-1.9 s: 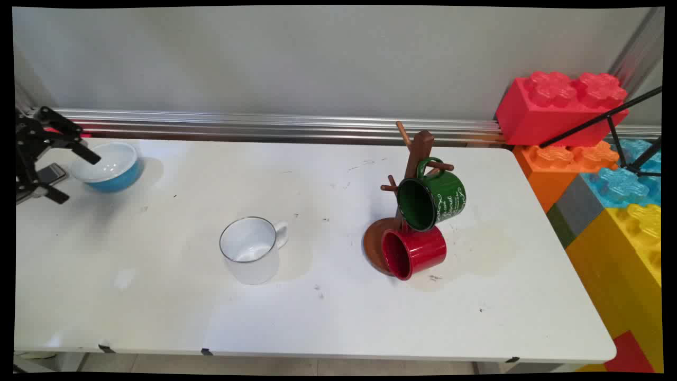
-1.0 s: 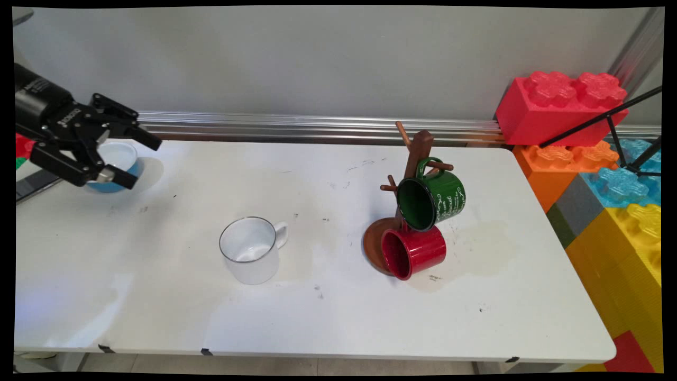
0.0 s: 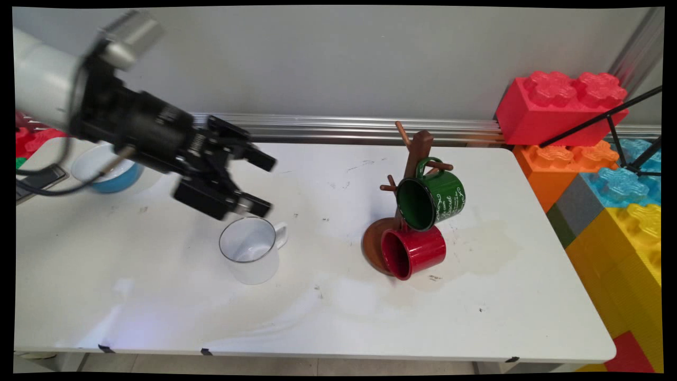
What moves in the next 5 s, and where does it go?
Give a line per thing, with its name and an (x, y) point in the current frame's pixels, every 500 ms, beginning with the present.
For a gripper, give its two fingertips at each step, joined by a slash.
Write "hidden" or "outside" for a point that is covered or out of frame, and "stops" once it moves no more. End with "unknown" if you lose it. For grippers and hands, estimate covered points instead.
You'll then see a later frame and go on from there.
black robot gripper: (273, 166)/(268, 211) (328, 182)/(339, 225) (370, 194)/(391, 233) (397, 210)/(429, 244) (411, 216)/(446, 248) (418, 215)/(454, 247) (421, 211)/(458, 243) (428, 206)/(465, 236) (435, 203)/(474, 231) (440, 201)/(479, 228) (440, 198)/(478, 224)

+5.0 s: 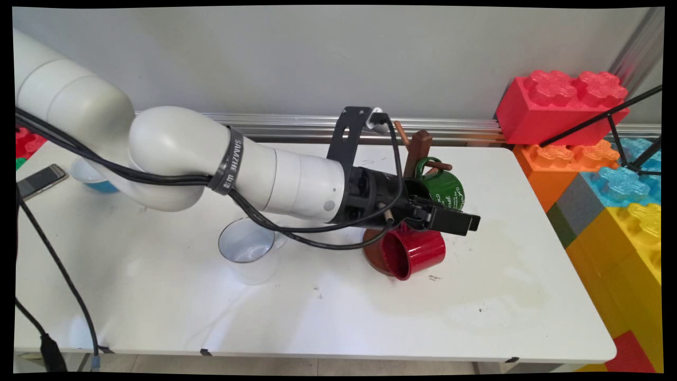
green mug: (432, 198) (433, 198) (438, 193) (441, 189) (440, 189) (449, 192) (461, 202) (471, 218) (469, 228) (445, 227) (410, 217)
black robot gripper: (440, 198)/(478, 224) (442, 201)/(467, 217) (444, 204)/(458, 213) (444, 204)/(451, 209) (443, 204)/(451, 208) (452, 207)/(460, 211) (463, 218)/(472, 223) (472, 237)/(481, 242) (467, 250)/(475, 256) (438, 251)/(444, 258) (400, 239)/(405, 245)

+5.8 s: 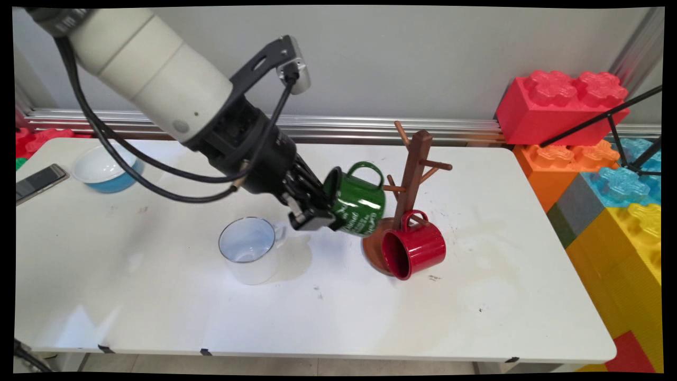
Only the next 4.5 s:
green mug: (354, 201) (323, 184) (303, 166) (299, 150) (299, 150) (303, 160) (307, 172) (311, 183) (312, 193) (311, 198)
black robot gripper: (340, 218)/(342, 225) (306, 200)/(305, 207) (287, 179)/(284, 186) (286, 162)/(282, 168) (288, 160)/(285, 167) (291, 168)/(288, 175) (297, 179)/(293, 186) (300, 190)/(297, 196) (303, 199)/(299, 206) (303, 203)/(299, 210)

